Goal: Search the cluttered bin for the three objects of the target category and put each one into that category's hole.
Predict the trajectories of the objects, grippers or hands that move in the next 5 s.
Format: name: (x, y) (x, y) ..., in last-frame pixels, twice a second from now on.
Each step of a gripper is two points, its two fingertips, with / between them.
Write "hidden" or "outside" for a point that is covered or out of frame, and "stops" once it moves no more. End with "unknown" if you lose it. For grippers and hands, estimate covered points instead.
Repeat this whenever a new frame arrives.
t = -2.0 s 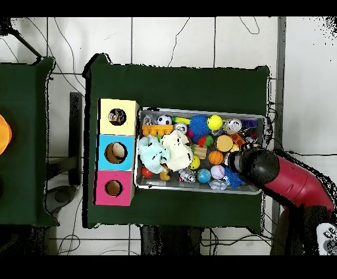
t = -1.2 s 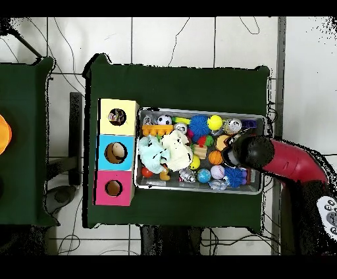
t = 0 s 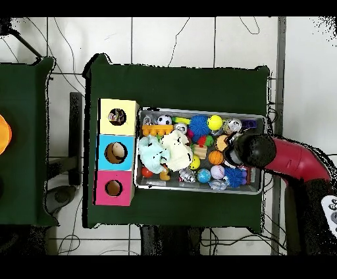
gripper: (232, 141)/(239, 148) (238, 140)/(245, 148) (237, 138)/(244, 146) (232, 138)/(238, 145) (232, 138)/(238, 145) (240, 133)/(246, 141) (240, 138)/(247, 146) (234, 146)/(240, 154) (232, 156)/(239, 163) (232, 160)/(238, 167) (235, 160)/(241, 167)

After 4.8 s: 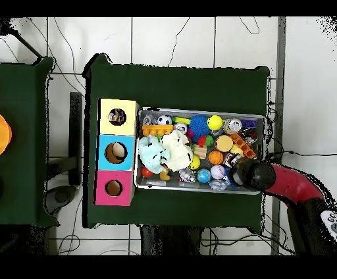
gripper: (233, 160)/(239, 167) (236, 160)/(242, 167) (237, 160)/(243, 167) (240, 159)/(247, 167) (246, 156)/(252, 164) (239, 160)/(245, 168) (238, 165)/(243, 172) (241, 164)/(247, 172) (245, 164)/(251, 172) (242, 164)/(247, 171) (242, 163)/(248, 171)

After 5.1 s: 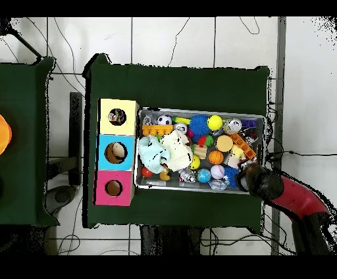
crumpled pink and white wrapper: (245, 166) (245, 166) (245, 166) (243, 164) (241, 158) (242, 147) (239, 130) (225, 121) hidden hidden hidden
gripper: (243, 163)/(248, 171) (245, 164)/(247, 168) (246, 167)/(246, 167) (242, 165)/(242, 165) (243, 160)/(243, 160) (248, 150)/(248, 150) (248, 140)/(248, 140) (232, 125)/(232, 125) (205, 101)/(205, 101) (156, 76)/(156, 76) (98, 79)/(98, 79)

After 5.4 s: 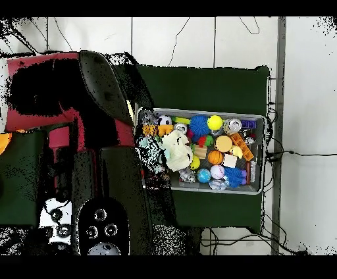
crumpled pink and white wrapper: hidden hidden (97, 106) (112, 102) (122, 100) (128, 98) (132, 98) hidden hidden hidden hidden
gripper: (67, 86)/(67, 86) (78, 85)/(78, 85) (96, 85)/(96, 85) (112, 81)/(112, 81) (121, 82)/(121, 82) (126, 79)/(126, 79) (128, 83)/(128, 83) (131, 97)/(131, 97) (132, 110)/(132, 110) (119, 115)/(119, 115) (101, 120)/(101, 120)

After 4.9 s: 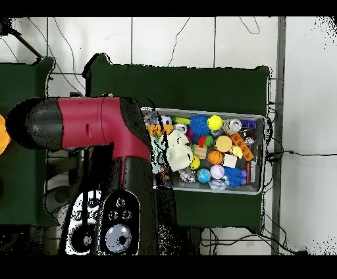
gripper: (101, 120)/(101, 120) (107, 117)/(107, 117) (114, 113)/(114, 113) (118, 113)/(118, 113) (116, 115)/(116, 115) (111, 118)/(111, 118) (113, 125)/(113, 125) (113, 125)/(113, 125) (113, 126)/(113, 126) (114, 128)/(114, 128) (115, 131)/(115, 131)

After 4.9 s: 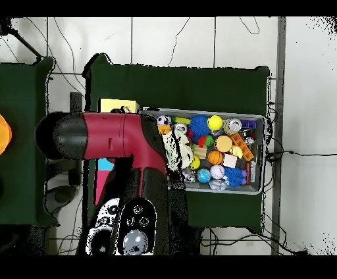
gripper: (115, 131)/(115, 131) (115, 131)/(115, 131) (117, 132)/(117, 132) (118, 134)/(118, 134) (115, 136)/(115, 136) (106, 139)/(106, 139) (101, 138)/(101, 138) (105, 131)/(105, 131) (111, 125)/(111, 125) (113, 116)/(113, 116) (116, 117)/(116, 117)

